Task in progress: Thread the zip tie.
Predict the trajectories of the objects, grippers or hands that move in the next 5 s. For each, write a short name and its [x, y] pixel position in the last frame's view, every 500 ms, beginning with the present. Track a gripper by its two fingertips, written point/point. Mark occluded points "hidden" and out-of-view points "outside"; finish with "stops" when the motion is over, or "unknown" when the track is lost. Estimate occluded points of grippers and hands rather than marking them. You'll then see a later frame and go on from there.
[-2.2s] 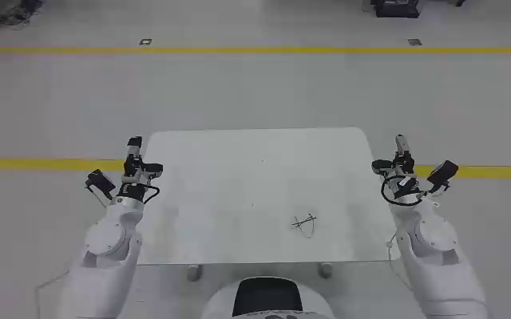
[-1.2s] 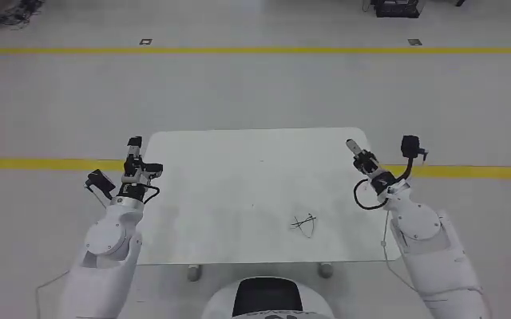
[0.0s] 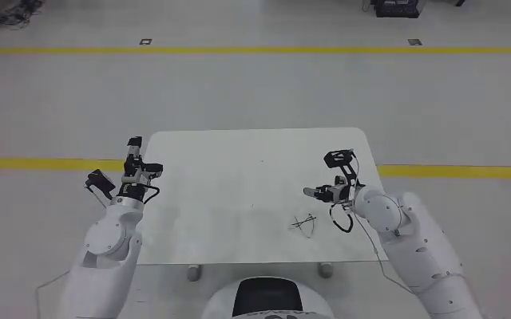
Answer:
robot's right gripper: [302, 191]/[338, 184] [293, 213]/[327, 197] [294, 218]/[328, 200] [293, 223]/[327, 203] [292, 225]/[326, 207] [289, 219]/[327, 210] [285, 215]/[324, 206] [285, 217]/[326, 211] [280, 216]/[320, 220] [282, 216]/[321, 223] [284, 210]/[323, 217]

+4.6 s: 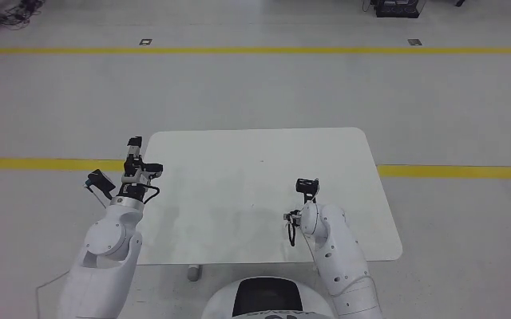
robot's right gripper: [282, 216]/[321, 222] [287, 209]/[324, 217] [296, 210]/[311, 214] [297, 214]/[308, 217] [298, 216]/[308, 218] [300, 215]/[308, 217] [301, 215]/[308, 216] [301, 214]/[308, 215] [304, 214]/[304, 214] [305, 213]/[307, 213] [299, 211]/[311, 213]

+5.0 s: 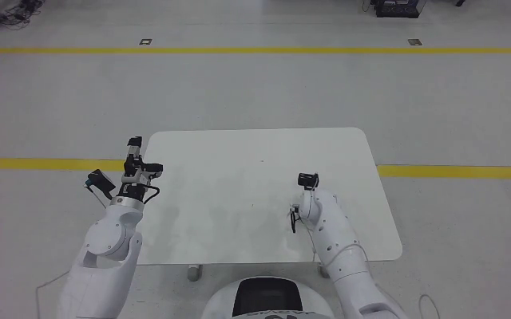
black zip tie: hidden hidden hidden [301, 212] [298, 209] [292, 209] [285, 212] [279, 215] [273, 219] [267, 223] [271, 204]
robot's right gripper: [299, 211]/[311, 213] [301, 211]/[306, 212] [303, 211]/[304, 211] [314, 210]/[314, 210] [302, 206]/[303, 206] [289, 199]/[290, 199] [283, 203]/[283, 203] [274, 211]/[274, 211] [266, 225]/[266, 225] [263, 215]/[263, 216] [274, 186]/[274, 186]

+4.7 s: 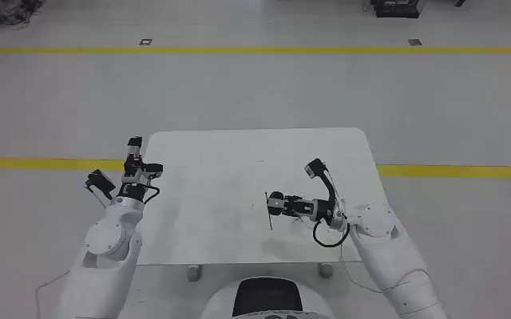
black zip tie: [268, 211] [272, 199] [285, 185] [295, 179] [293, 182] [289, 186] [287, 186] [284, 187] stops
robot's left gripper: [155, 166]/[136, 138] [155, 166]/[136, 138] [189, 178]/[177, 153] [220, 198]/[218, 177] [245, 212]/[252, 192] [275, 234]/[291, 220] [271, 219]/[284, 200] [270, 215]/[282, 196] [270, 210]/[278, 187] [271, 209]/[276, 186] [276, 199]/[278, 192]
robot's right gripper: [266, 202]/[266, 202] [274, 186]/[274, 186] [292, 171]/[292, 171] [299, 170]/[299, 170] [300, 176]/[300, 176] [295, 179]/[295, 179] [292, 179]/[292, 180] [288, 180]/[288, 180] stops

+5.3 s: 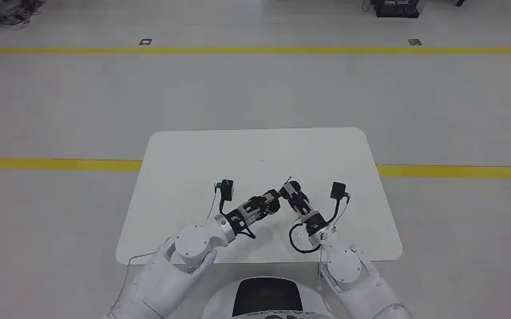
black zip tie: [280, 189] [276, 191] [273, 195] [271, 203] [266, 219] [272, 230] [275, 240] stops
robot's left gripper: [276, 198]/[278, 193] [277, 196]/[277, 196] [272, 200]/[272, 200] [271, 205]/[271, 204] [262, 224]/[262, 224] [271, 240]/[271, 240] [272, 243]/[272, 243] [272, 243]/[272, 243] [271, 245]/[271, 245] stops
robot's right gripper: [285, 182]/[285, 183] [282, 184]/[282, 184] [295, 179]/[299, 188] [296, 182]/[300, 193] [299, 204]/[292, 221] [296, 216]/[289, 233] [295, 222]/[288, 240] [296, 222]/[286, 241] [294, 227]/[284, 247] [300, 225]/[288, 247] [292, 236]/[290, 241]

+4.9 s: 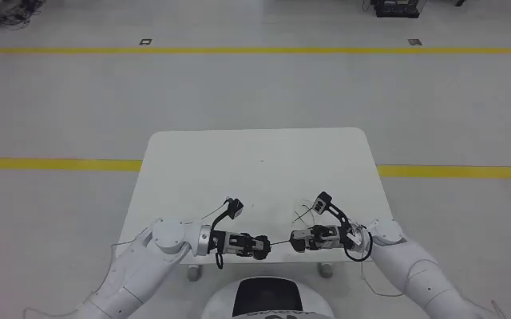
black zip tie: [275, 244] [275, 244] [275, 244] [275, 244] [276, 243] [274, 242] [277, 236] stops
robot's left gripper: [270, 247]/[270, 247] [270, 247]/[270, 247] [270, 247]/[270, 247] [270, 247]/[270, 247] [270, 248]/[271, 247] [267, 255]/[279, 242] [273, 254]/[284, 240] [276, 248]/[286, 230] [277, 242]/[286, 220] [278, 239]/[285, 216] [282, 235]/[287, 219]
robot's right gripper: [293, 234]/[290, 242] [291, 237]/[290, 241] [290, 238]/[289, 240] [289, 238]/[288, 241] [289, 239]/[289, 239] [286, 239]/[286, 239] [286, 234]/[286, 234] [294, 233]/[293, 233] [293, 231]/[292, 231] stops

